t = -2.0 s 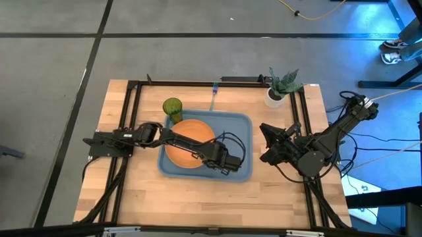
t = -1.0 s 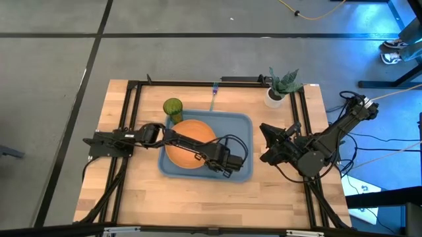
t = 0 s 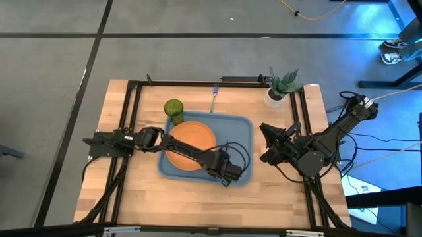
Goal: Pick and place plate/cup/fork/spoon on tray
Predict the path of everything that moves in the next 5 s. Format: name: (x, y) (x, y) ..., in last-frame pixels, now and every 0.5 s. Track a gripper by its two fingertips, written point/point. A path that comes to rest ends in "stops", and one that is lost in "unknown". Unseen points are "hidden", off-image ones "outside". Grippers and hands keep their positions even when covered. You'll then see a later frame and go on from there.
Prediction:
robot's left gripper: (214, 169)/(215, 170) (218, 170)/(219, 171) (220, 170)/(220, 170) (221, 170)/(222, 171) (223, 168)/(224, 169) (221, 152)/(221, 152) (215, 141)/(215, 141) stops
robot's right gripper: (260, 126)/(262, 124) (260, 126)/(262, 124) (260, 126)/(262, 124) (260, 126)/(262, 124) (260, 126)/(262, 124) (245, 148)/(245, 148) (245, 166)/(245, 166) (243, 166)/(243, 166) (246, 156)/(246, 156) (239, 149)/(239, 149) (247, 150)/(247, 150)

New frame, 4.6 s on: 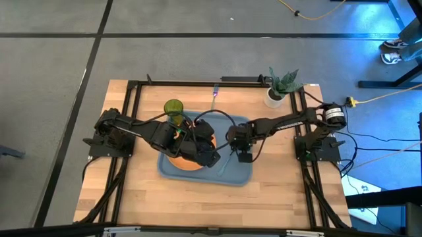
teal-handled spoon: (229, 157) (234, 159) (238, 160) (237, 160) (234, 158) (232, 157) stops
robot's right gripper: (238, 148)/(238, 148) (246, 149)/(246, 149) (250, 158)/(250, 158) (243, 158)/(243, 158) (238, 154)/(238, 154) (239, 152)/(239, 152) (241, 146)/(241, 146) (243, 146)/(243, 146) (236, 145)/(236, 145) (233, 143)/(233, 143) (235, 138)/(235, 138)

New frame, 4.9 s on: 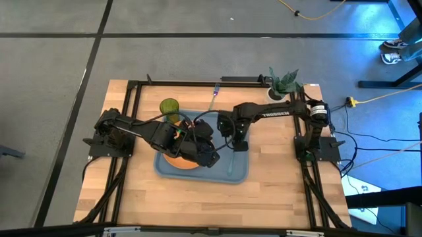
robot's left gripper: (212, 138)/(212, 138) (200, 122)/(200, 122) (189, 101)/(189, 101) (181, 87)/(181, 87) stops
robot's right gripper: (236, 140)/(236, 139) (234, 127)/(234, 127) (226, 112)/(227, 110) (220, 92)/(223, 90) (214, 86)/(216, 85) (212, 97)/(215, 96) (216, 101)/(219, 100) (212, 96)/(215, 96) (214, 96)/(217, 96) (213, 96)/(215, 96) (220, 82)/(223, 81)

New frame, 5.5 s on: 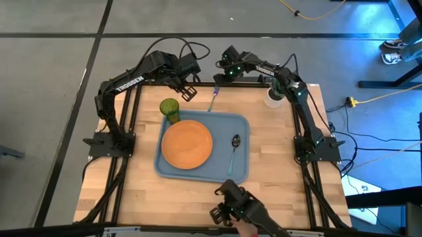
orange plate: (187, 144) (187, 144) (187, 144) (187, 144) (185, 147) (184, 150) stops
iridescent fork: (214, 97) (214, 97) (213, 97) (213, 97) (213, 99) (214, 101) (215, 102) (219, 100) (223, 98) (223, 103) (219, 117)
teal-handled spoon: (233, 154) (233, 154) (233, 154) (233, 154) (232, 157) (231, 160) stops
robot's left gripper: (181, 85)/(181, 85) (181, 86)/(181, 86) (181, 86)/(181, 86) (181, 85)/(181, 85) (181, 85)/(181, 85) (181, 85)/(181, 85) (181, 86)/(181, 86) (181, 86)/(181, 86) (181, 86)/(181, 86) (181, 86)/(181, 86) (173, 81)/(173, 81)
robot's right gripper: (220, 83)/(222, 83) (218, 85)/(221, 84) (217, 84)/(220, 83) (217, 84)/(219, 83) (216, 86)/(218, 85) (217, 88)/(217, 88) (217, 85)/(217, 85) (220, 77)/(220, 77) (222, 78)/(222, 78) (223, 79)/(223, 79) (217, 97)/(217, 97)

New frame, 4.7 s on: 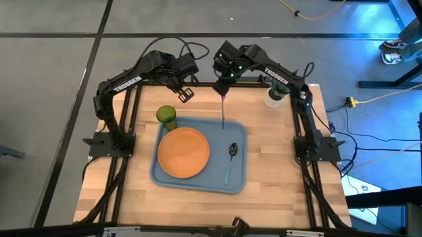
iridescent fork: (223, 107) (217, 124) (216, 142) (215, 155) (216, 162) (219, 159) (219, 158) (222, 159) (225, 159) (222, 158) (220, 157)
robot's left gripper: (180, 86)/(180, 86) (168, 78)/(168, 78) stops
robot's right gripper: (221, 86)/(221, 86) (214, 102)/(214, 102) (213, 120)/(213, 120) (212, 133)/(212, 133) (214, 139)/(214, 139) (217, 140)/(217, 140) (214, 137)/(214, 137) (218, 139)/(219, 138) (216, 138)/(217, 138) (214, 139)/(214, 138) (213, 136)/(213, 135)

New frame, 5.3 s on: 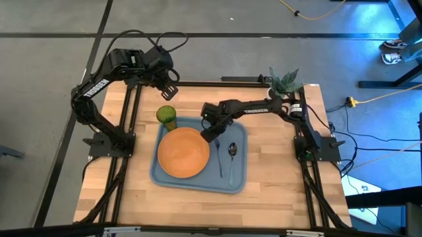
robot's right gripper: (212, 137)/(213, 136) (214, 135)/(215, 134) (231, 133)/(231, 133) (232, 153)/(232, 153) (234, 152)/(234, 152) (233, 146)/(233, 146) (233, 141)/(233, 141) (218, 137)/(218, 137) (206, 146)/(206, 146) (203, 151)/(203, 151) (206, 152)/(206, 152)

